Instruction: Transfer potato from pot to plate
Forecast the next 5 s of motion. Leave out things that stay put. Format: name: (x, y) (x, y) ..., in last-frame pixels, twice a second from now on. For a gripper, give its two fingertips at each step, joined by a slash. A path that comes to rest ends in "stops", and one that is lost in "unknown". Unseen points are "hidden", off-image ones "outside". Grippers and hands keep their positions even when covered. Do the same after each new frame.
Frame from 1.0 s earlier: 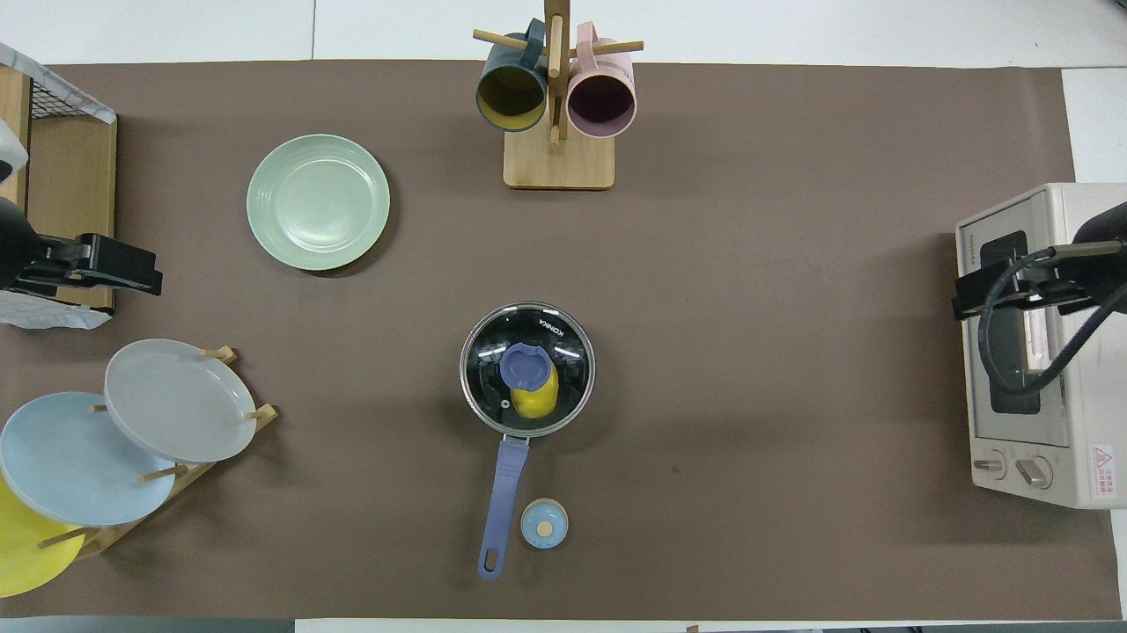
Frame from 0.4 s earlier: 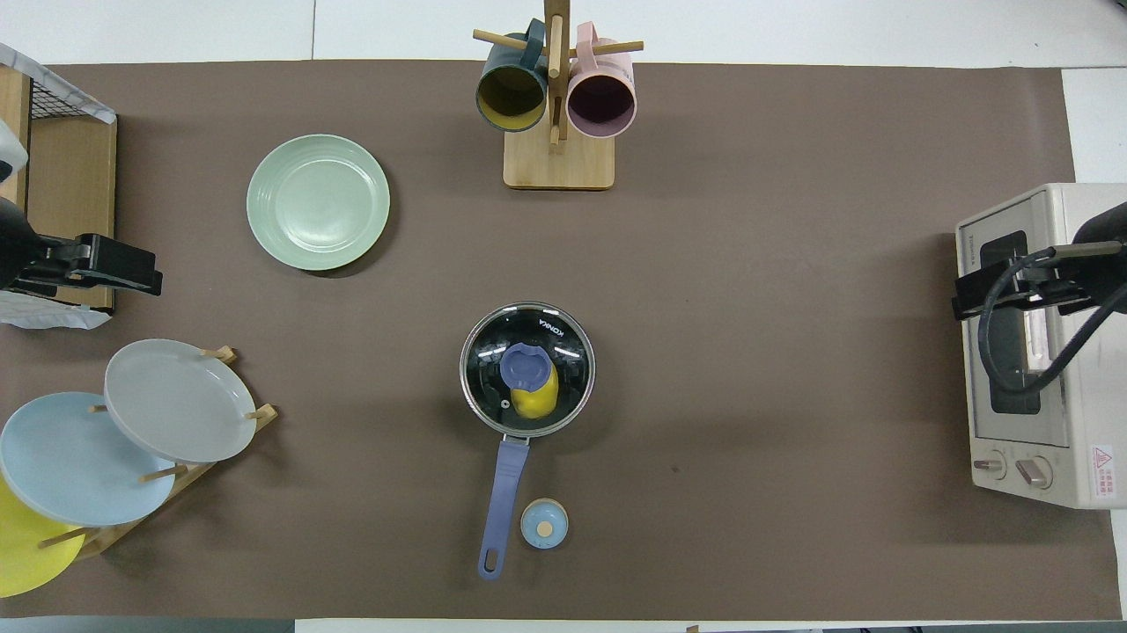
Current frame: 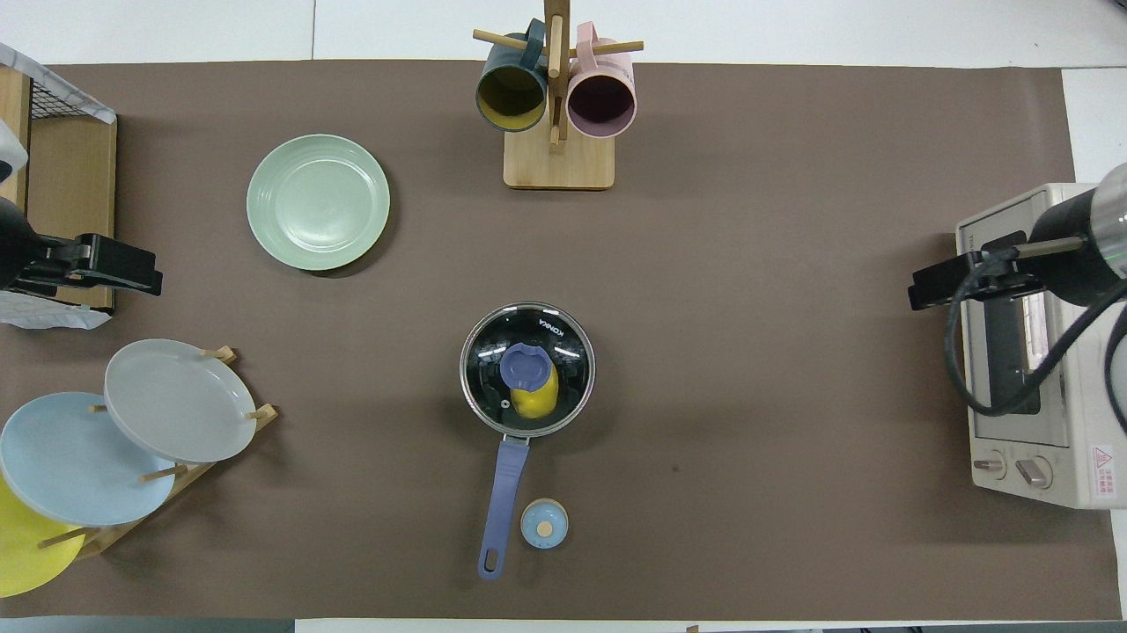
glass lid with blue knob: (527, 368) (527, 368) (527, 368) (527, 368) (527, 368) (526, 368) (555, 344) (645, 294) (729, 296) (812, 299) (822, 295)
robot's left gripper: (148, 281)/(47, 282) (148, 281)/(47, 282) (148, 281)/(47, 282) (148, 281)/(47, 282) (148, 281)/(47, 282) (148, 282)/(48, 283) (149, 282)/(48, 283) (217, 285)/(118, 286) (495, 356)/(413, 363) (546, 361)/(479, 373) (559, 373)/(496, 387)
robot's right gripper: (1009, 286)/(915, 297) (686, 315)/(595, 323) (537, 339)/(465, 352) (548, 340)/(480, 354) (554, 342)/(485, 355) (549, 351)/(506, 360) (556, 340)/(515, 348) (714, 249)/(674, 266) (834, 244)/(800, 266) (841, 270)/(807, 291) (864, 257)/(811, 288)

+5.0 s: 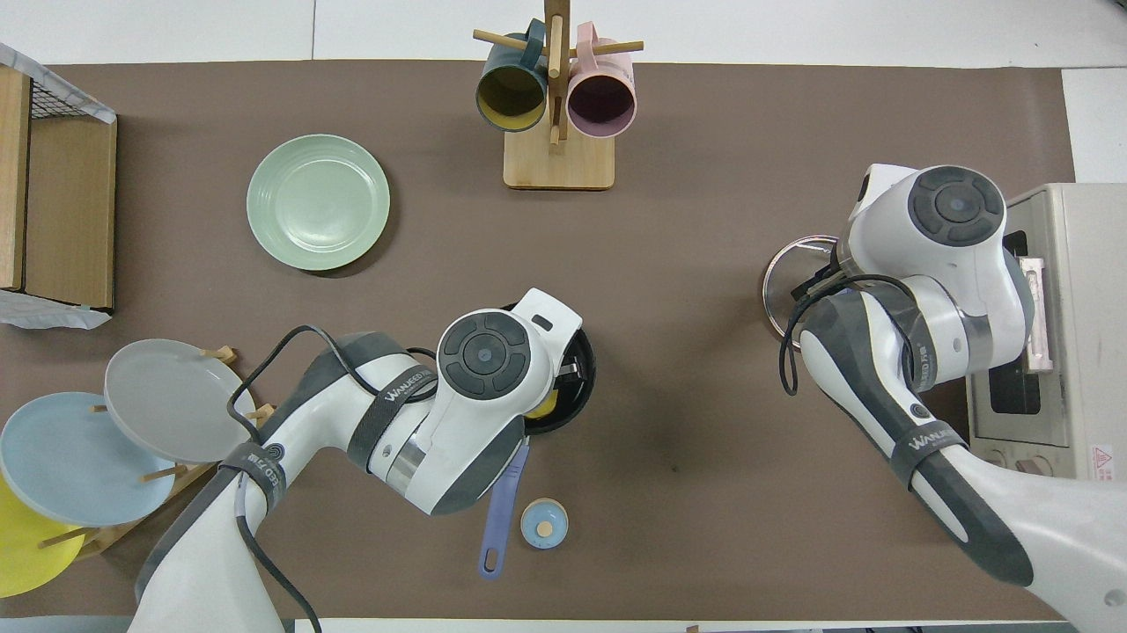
yellow potato: (534, 385) hidden hidden (514, 360) (313, 220) (298, 194) (320, 204) stops
robot's left gripper: (559, 373)/(496, 387) (563, 384)/(501, 396) (553, 385)/(512, 392) (522, 339)/(477, 351) (311, 195)/(260, 208) (322, 179)/(281, 186) (333, 203)/(294, 207) (306, 173)/(239, 178) (166, 196)/(70, 206) (156, 272)/(55, 282) (165, 277)/(66, 288)
robot's right gripper: (864, 257)/(811, 288) (930, 244)/(851, 269) (1022, 259)/(924, 272) (1060, 267)/(958, 277) (1065, 277)/(964, 286) (1069, 279)/(969, 286) (1070, 278)/(971, 284) stops

